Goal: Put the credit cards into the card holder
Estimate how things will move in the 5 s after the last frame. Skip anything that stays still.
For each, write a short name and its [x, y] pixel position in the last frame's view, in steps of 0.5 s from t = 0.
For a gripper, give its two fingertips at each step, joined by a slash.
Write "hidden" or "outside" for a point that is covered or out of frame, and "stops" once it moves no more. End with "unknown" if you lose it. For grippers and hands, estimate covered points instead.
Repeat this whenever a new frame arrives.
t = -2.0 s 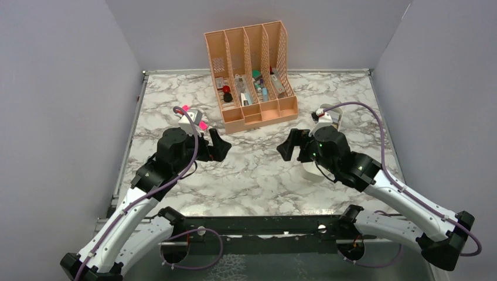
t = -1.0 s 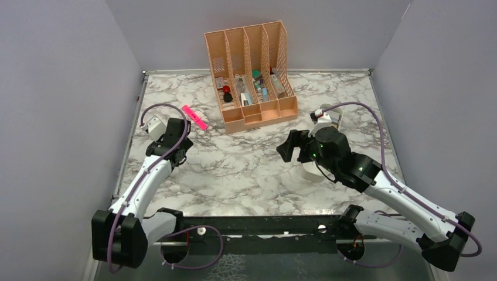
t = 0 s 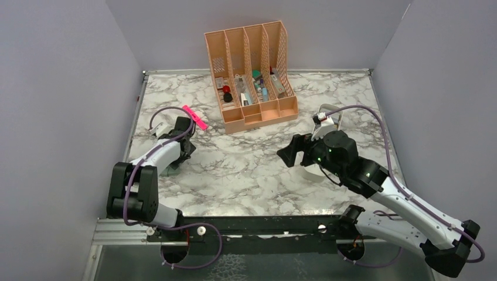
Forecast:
green card holder: [169, 165] [197, 163] [197, 163] [197, 163] hidden hidden [224, 164] [248, 167] [254, 169] stops
robot's left gripper: [176, 164]/[186, 153] [205, 161]/[219, 151] [176, 156]/[191, 142] [186, 168]/[201, 155] [228, 179]/[244, 168] [216, 158]/[237, 156] [212, 162]/[230, 162] [242, 172]/[255, 172] [240, 170]/[252, 168] [222, 153]/[237, 152] [215, 155]/[230, 154]
robot's right gripper: [278, 151]/[298, 146] [282, 150]/[301, 146] [280, 151]/[300, 147] [280, 150]/[300, 146] [282, 150]/[302, 147] [281, 154]/[300, 152] [282, 156]/[301, 153] [283, 157]/[303, 154] [277, 165]/[288, 164] [265, 170]/[273, 169] [250, 168]/[259, 167]

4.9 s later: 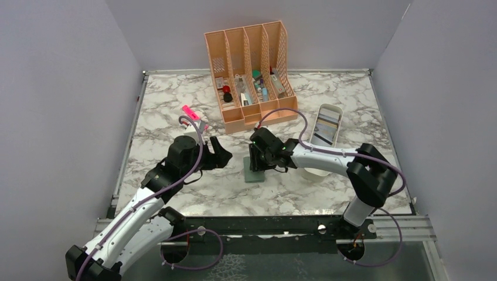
green card holder: [254, 169] [251, 167] [252, 168] [249, 168] [247, 167] [245, 169] [245, 169] [245, 168] [247, 168] [247, 175] [245, 179]
robot's left gripper: [216, 154]/[231, 154] [214, 155]/[229, 154] [217, 162]/[230, 161] [231, 172]/[242, 168] [242, 168]/[243, 167] [240, 172]/[240, 172] [242, 169]/[242, 169] [243, 170]/[243, 170] [245, 167]/[245, 167] [238, 174]/[246, 172] [233, 168]/[247, 166]

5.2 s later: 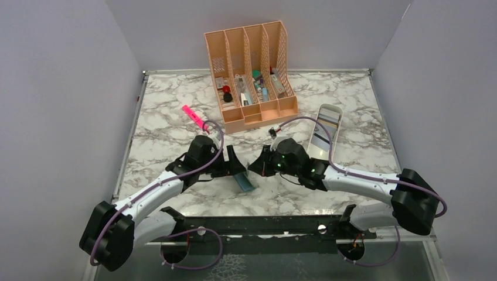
robot's left gripper: [231, 171]/[245, 169] [227, 174]/[242, 172] [227, 177]/[240, 175] [228, 178]/[239, 176] [229, 179]/[239, 177] [239, 177]/[239, 177] [241, 169]/[241, 169] [241, 176]/[241, 176] stops
robot's right gripper: [249, 167]/[249, 167] [261, 169]/[261, 169] [270, 172]/[270, 172] [276, 176]/[276, 176] [278, 177]/[278, 177] [277, 179]/[278, 179] [257, 172]/[262, 172] [249, 175]/[252, 175] [258, 180]/[261, 180] [259, 174]/[264, 173] [273, 144]/[280, 142]

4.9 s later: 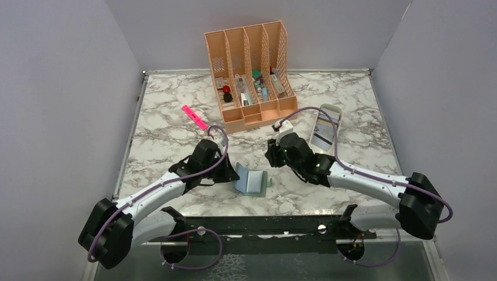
grey credit card: [330, 114] hidden hidden hidden hidden hidden hidden [322, 108] [303, 122] [270, 147] [259, 161]
robot's right gripper: [267, 153]/[273, 151] [301, 120]/[313, 117] [316, 130]/[331, 121] [320, 131]/[331, 118] [324, 129]/[330, 120] [327, 122]/[328, 121] [327, 121]/[327, 121] [327, 114]/[327, 114] [311, 117]/[311, 117] [275, 148]/[275, 148] [259, 161]/[259, 161]

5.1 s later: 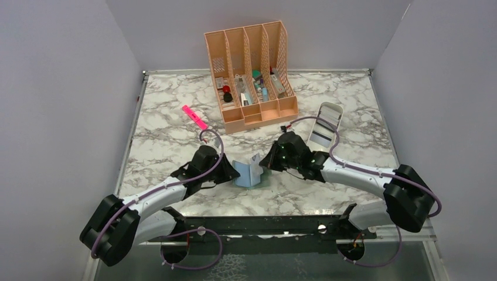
grey credit card: [256, 165] [259, 172] [259, 173] [257, 174] [257, 175] [256, 176] [255, 177] [253, 178] [250, 178] [247, 179] [246, 179]
robot's left gripper: [237, 175]/[239, 174] [233, 177]/[237, 176] [233, 179]/[234, 179] stops
robot's right gripper: [261, 163]/[261, 163] [264, 170]/[264, 170] [264, 169]/[264, 169] [261, 170]/[261, 170] [258, 173]/[258, 173] [259, 176]/[259, 176] [260, 177]/[260, 177] [258, 177]/[258, 177] [254, 177]/[254, 177] [250, 180]/[251, 180] [252, 179]/[257, 180]

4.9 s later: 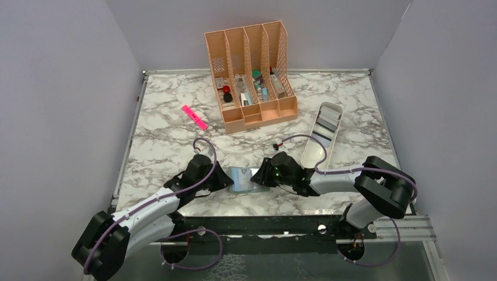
robot's left gripper: [231, 182]/[233, 181] [232, 182]/[233, 182] [232, 182]/[233, 182] [234, 181]/[237, 180] [237, 179]/[237, 179] [239, 175]/[239, 175] [239, 176]/[241, 176] [236, 178]/[242, 177] [237, 176]/[240, 176] stops

